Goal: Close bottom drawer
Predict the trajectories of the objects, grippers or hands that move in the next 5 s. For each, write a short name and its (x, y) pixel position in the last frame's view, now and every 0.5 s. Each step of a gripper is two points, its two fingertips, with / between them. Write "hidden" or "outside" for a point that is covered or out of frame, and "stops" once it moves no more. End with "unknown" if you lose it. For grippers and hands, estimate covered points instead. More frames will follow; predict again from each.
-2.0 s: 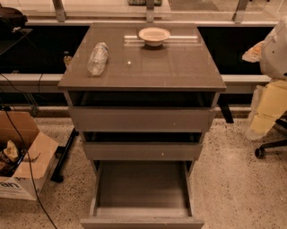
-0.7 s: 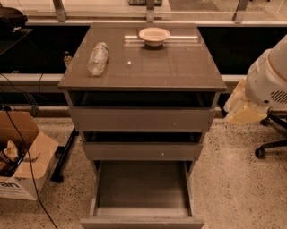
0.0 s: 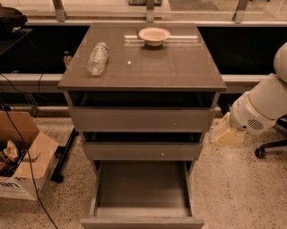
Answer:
white gripper with yellow fingers: (214, 142)/(213, 136) (208, 148)/(207, 143) (197, 160)/(196, 156) (184, 170)/(183, 167) (176, 182)/(175, 178) (174, 186)/(173, 182) (174, 193)/(172, 189) (176, 201)/(175, 197) (178, 209)/(176, 205) (180, 214)/(178, 210) (183, 218)/(180, 214)

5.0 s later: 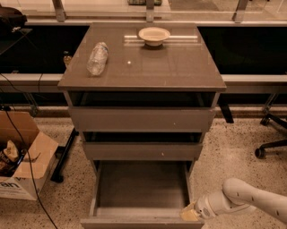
grey drawer: (142, 195) (142, 195) (142, 195) (142, 194) (142, 193) (142, 189) (142, 187) (142, 180) (142, 173) (142, 170) (142, 166)
white gripper with yellow fingers: (183, 218)/(180, 214) (179, 221)/(177, 217) (176, 224)/(174, 221) (175, 227)/(173, 223) (175, 227)/(173, 226) (174, 227)/(172, 224) (172, 225)/(170, 221) (165, 214)/(163, 210) (161, 204)/(159, 200) (161, 198)/(159, 194) (159, 197)/(161, 187)

